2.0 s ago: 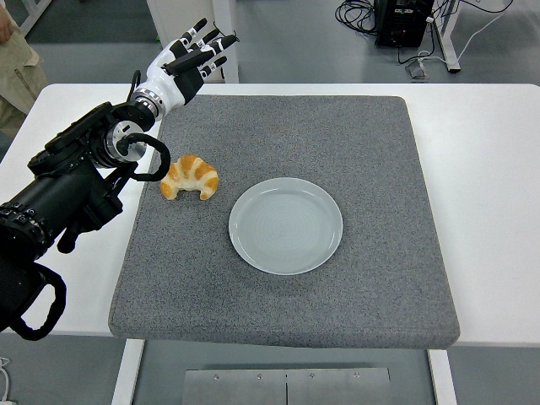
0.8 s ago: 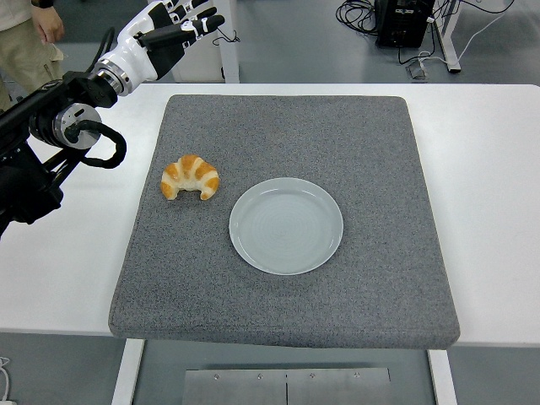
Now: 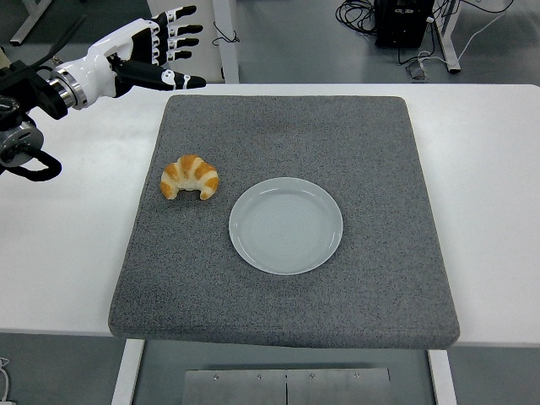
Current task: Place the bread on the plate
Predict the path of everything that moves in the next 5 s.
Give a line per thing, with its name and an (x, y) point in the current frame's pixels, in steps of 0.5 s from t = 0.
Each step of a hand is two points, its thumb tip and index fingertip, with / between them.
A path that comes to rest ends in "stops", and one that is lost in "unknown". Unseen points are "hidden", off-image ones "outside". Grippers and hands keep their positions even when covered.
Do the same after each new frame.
croissant bread: (190, 176) (190, 176) (190, 176) (190, 176) (190, 176) (190, 176) (191, 171) (197, 164) (187, 109) (200, 50) (228, 28)
white and black robot hand: (205, 83)/(196, 8) (185, 143)/(189, 63) (181, 189)/(197, 115) (179, 191)/(192, 121) (186, 192)/(197, 123) (196, 194)/(206, 128) (200, 188)/(212, 138) (206, 178)/(217, 150) (195, 124)/(209, 96) (209, 67)/(227, 36) (237, 47)/(259, 16)

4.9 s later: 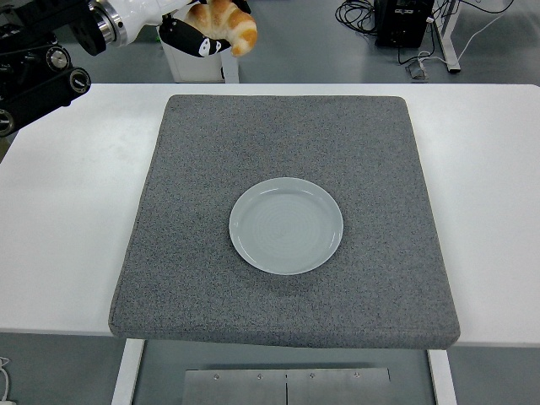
croissant bread: (220, 25) (285, 47) (360, 76) (377, 128) (343, 175) (316, 199) (300, 215) (295, 220) (289, 221) stops
white and black robot hand: (229, 44)/(251, 13) (292, 65)/(316, 36) (365, 95)/(396, 68) (379, 145)/(414, 124) (344, 189)/(375, 172) (317, 211)/(346, 195) (301, 227)/(328, 211) (296, 232)/(323, 216) (285, 240)/(334, 190) (295, 200)/(347, 127) (319, 110)/(350, 15)

